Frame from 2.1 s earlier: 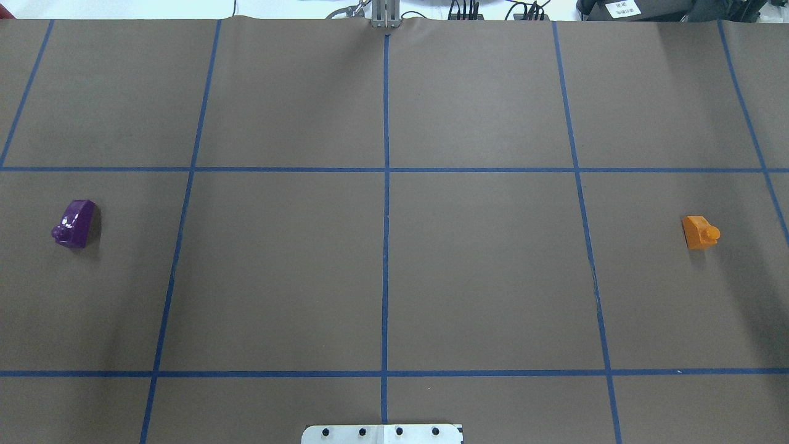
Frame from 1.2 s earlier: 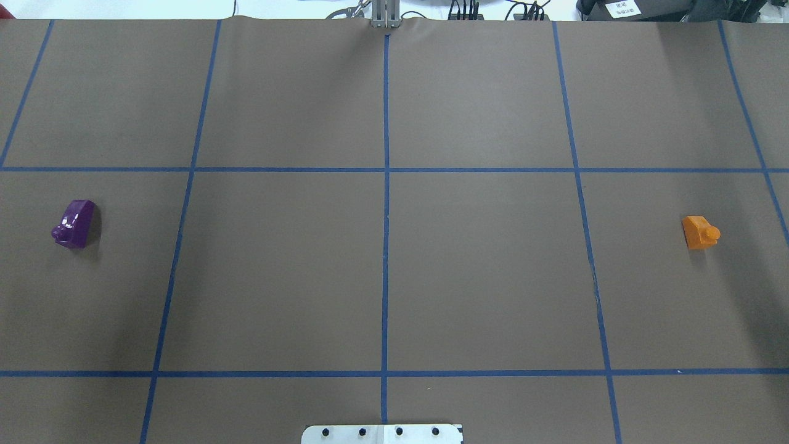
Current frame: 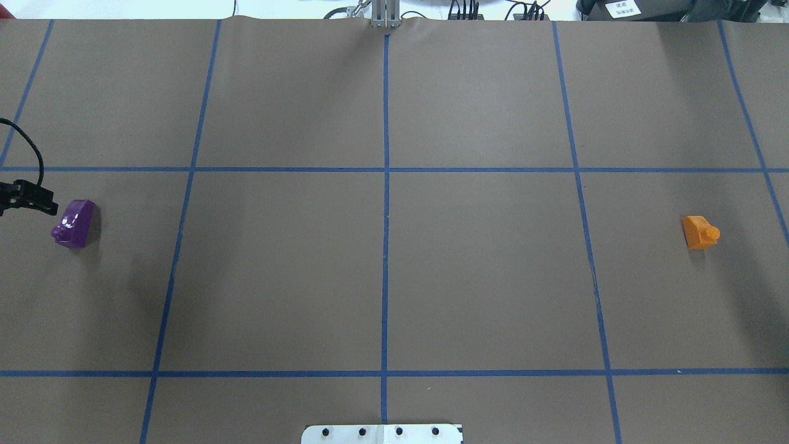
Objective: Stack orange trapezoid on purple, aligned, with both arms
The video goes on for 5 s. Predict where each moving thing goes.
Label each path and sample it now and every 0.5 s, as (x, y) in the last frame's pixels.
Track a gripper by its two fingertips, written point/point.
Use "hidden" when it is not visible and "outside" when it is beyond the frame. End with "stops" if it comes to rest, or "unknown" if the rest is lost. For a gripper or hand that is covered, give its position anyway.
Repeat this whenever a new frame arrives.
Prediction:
purple trapezoid block: (74, 223) (74, 223) (74, 223) (101, 207) (135, 186) (218, 173) (311, 173) (386, 174) (391, 180) (393, 186) (393, 186)
robot's left gripper: (9, 212)/(58, 212) (33, 222)/(80, 223) (49, 222)/(86, 223) (69, 228)/(86, 229) (95, 198)/(113, 199) (225, 172)/(243, 176) (321, 169)/(336, 178) (382, 169)/(395, 179) (382, 175)/(394, 184) (383, 180)/(398, 192) (373, 146)/(408, 172)

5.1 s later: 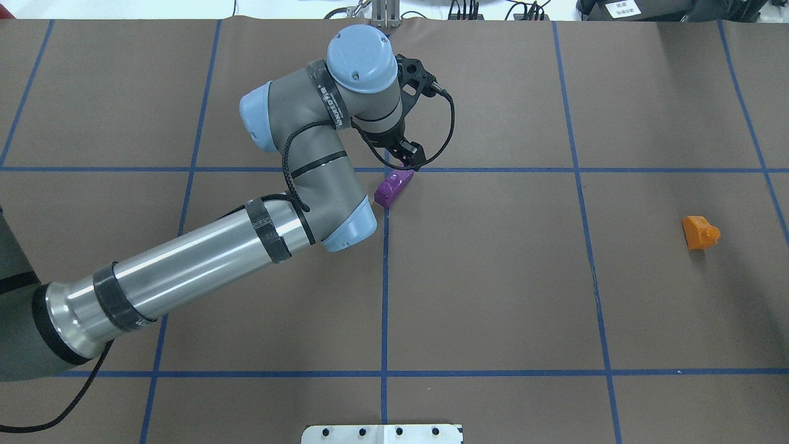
orange trapezoid block: (700, 232) (700, 232) (700, 232) (700, 232) (700, 232) (700, 232) (694, 229) (673, 206) (562, 155) (431, 131) (392, 148)
robot's left gripper: (372, 140)/(407, 165) (343, 96)/(385, 119) (309, 80)/(355, 102) (300, 79)/(346, 101) (297, 81)/(342, 103) (294, 84)/(339, 105) (294, 86)/(339, 107) (288, 83)/(333, 104) (207, 80)/(252, 103) (86, 99)/(131, 122) (14, 104)/(57, 130)
robot's right gripper: outside (735, 176)/(784, 180) (702, 212)/(749, 212) (689, 229)/(734, 228) (679, 232)/(721, 229) (678, 233)/(713, 232) (685, 235)/(700, 234) (665, 204)/(681, 205) (549, 150)/(565, 156) (420, 126)/(436, 135) (373, 150)/(387, 160)

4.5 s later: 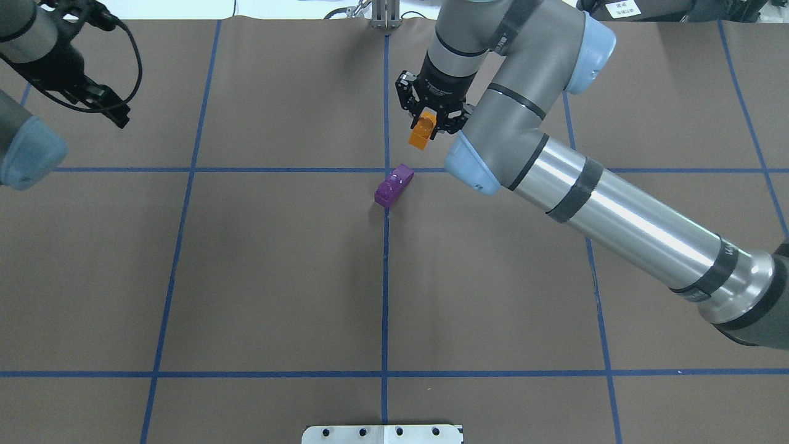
orange trapezoid block: (423, 130) (390, 149) (379, 160) (382, 165) (383, 169) (383, 171) (383, 173) (388, 177) (390, 182) stops
robot's left gripper: (80, 100)/(124, 123) (12, 104)/(55, 130) stops
robot's right gripper: (416, 127)/(432, 135) (373, 152)/(386, 162) (374, 160)/(386, 171) (376, 165)/(388, 177) (380, 163)/(392, 174) (378, 169)/(389, 180) (378, 168)/(390, 179) (382, 171)/(394, 182) (386, 178)/(398, 188) (386, 183)/(397, 193) (378, 171)/(400, 189)

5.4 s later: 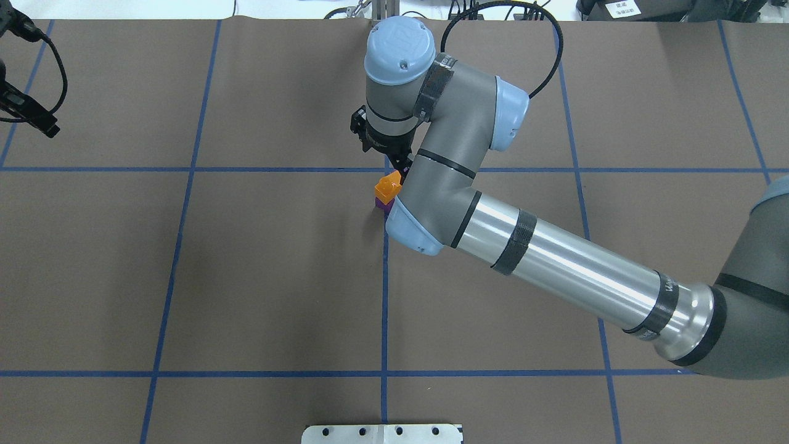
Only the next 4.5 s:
robot's left gripper: (10, 107)/(53, 132) outside/(28, 122) outside outside outside outside stops
robot's right gripper: (370, 148)/(404, 179) (434, 107)/(481, 135) (668, 106)/(725, 111) outside outside outside outside outside stops

